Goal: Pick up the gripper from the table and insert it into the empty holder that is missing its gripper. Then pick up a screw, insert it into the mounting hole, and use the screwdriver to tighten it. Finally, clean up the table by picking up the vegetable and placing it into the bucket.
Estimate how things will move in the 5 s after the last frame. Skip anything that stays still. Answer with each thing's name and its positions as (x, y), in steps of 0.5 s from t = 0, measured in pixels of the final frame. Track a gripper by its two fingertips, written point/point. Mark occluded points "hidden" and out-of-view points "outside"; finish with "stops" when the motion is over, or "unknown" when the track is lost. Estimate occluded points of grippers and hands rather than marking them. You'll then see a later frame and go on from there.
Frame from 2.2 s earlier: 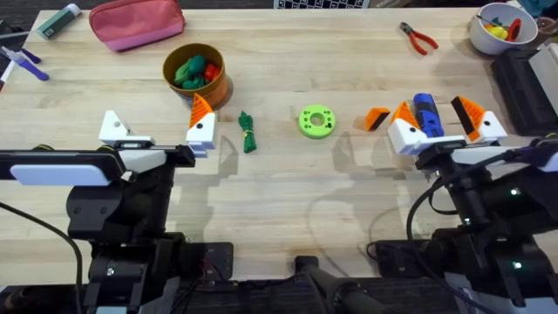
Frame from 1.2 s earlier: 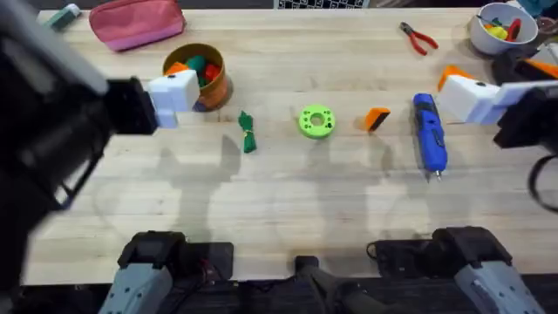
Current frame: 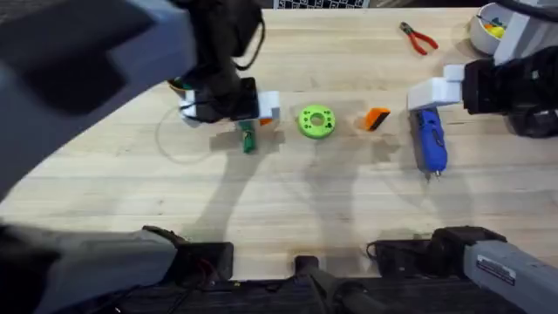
left gripper: (199, 123)/(262, 123) (223, 127)/(259, 128) (179, 111)/(243, 113) (135, 95)/(228, 98) (79, 96)/(201, 99) (15, 106)/(167, 111) (55, 97)/(180, 98) (107, 86)/(208, 90) (160, 89)/(247, 112) (198, 108)/(271, 147) (213, 115)/(279, 164)

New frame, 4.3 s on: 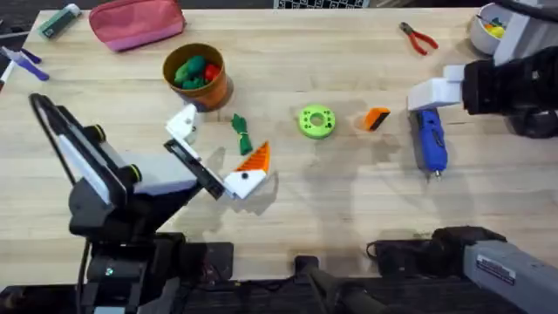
left gripper: (193, 105)/(268, 140) (207, 112)/(276, 157) (221, 120)/(283, 174) stops
right gripper: (418, 99)/(478, 99) (418, 99)/(478, 99) (418, 99)/(478, 99) (418, 99)/(478, 99) (418, 99)/(478, 99) (410, 91)/(468, 92) (391, 95)/(446, 96) (364, 106)/(414, 107) (361, 115)/(401, 114) (362, 121)/(395, 119) (365, 121)/(391, 119)

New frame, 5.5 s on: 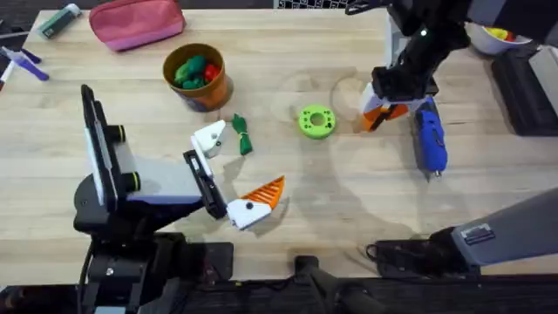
orange gripper finger piece: (377, 119) (373, 119) (378, 73) (350, 56) (309, 73) (288, 102) (272, 119) (259, 135) (258, 140) (256, 136) (248, 153)
right gripper: (371, 120)/(386, 119) (374, 120)/(384, 120) (377, 73)/(387, 80) (352, 61)/(359, 73) (316, 83)/(319, 92) (299, 108)/(301, 117) (286, 121)/(288, 130) (277, 135)/(279, 143) (277, 138)/(279, 147) (277, 134)/(279, 143) (269, 150)/(272, 159)

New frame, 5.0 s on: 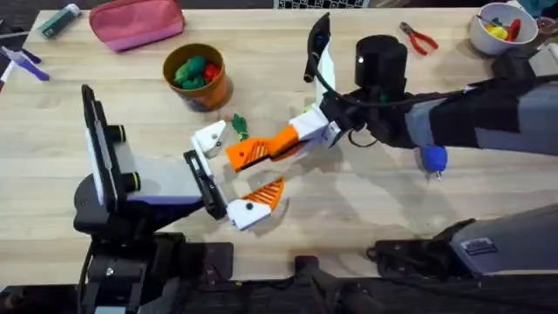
orange gripper finger piece: (248, 153) (243, 148) (242, 147) (240, 144) (239, 140) (235, 136) (228, 138) (227, 139) (226, 138) (223, 137) (221, 136)
right gripper: (269, 150)/(272, 159) (262, 144)/(266, 154) (260, 143)/(264, 153) (258, 141)/(262, 150) (256, 137)/(260, 147) (251, 133)/(257, 143) (244, 133)/(250, 143) (241, 136)/(247, 145) (239, 133)/(245, 144) (236, 130)/(243, 140) (234, 127)/(242, 138)

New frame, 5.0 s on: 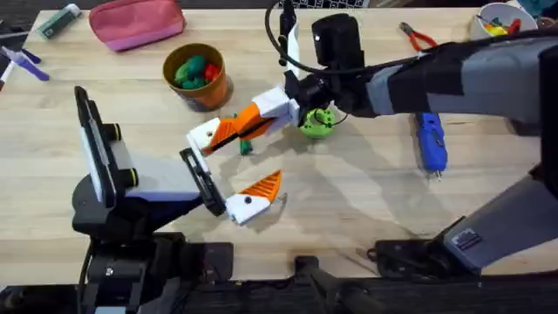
left gripper: (219, 118)/(281, 169) (219, 118)/(281, 169) (255, 129)/(283, 174) stops
right gripper: (234, 127)/(242, 138) (234, 127)/(242, 138) (227, 117)/(246, 138) (245, 78)/(256, 97) (300, 72)/(329, 85) (326, 96)/(355, 95) (327, 118)/(351, 106) (323, 129)/(344, 114) (322, 133)/(339, 118) (322, 131)/(336, 119) (326, 131)/(334, 123)

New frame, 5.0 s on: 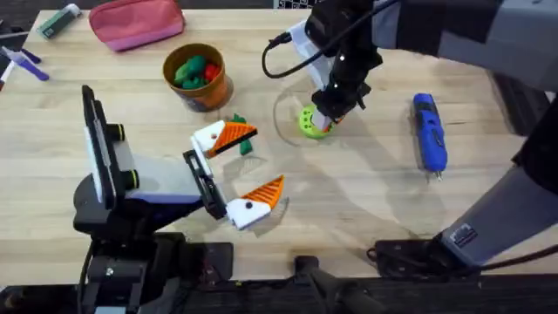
small black screw: (329, 126) (329, 126) (329, 126) (332, 108) hidden hidden hidden hidden hidden hidden hidden
right gripper: (326, 131)/(334, 123) (327, 129)/(332, 125) (327, 129)/(332, 125) (330, 110)/(335, 106) (320, 84)/(325, 81) (302, 55)/(307, 51) (272, 84)/(277, 80) (242, 114)/(246, 109) (219, 137)/(223, 132) stops

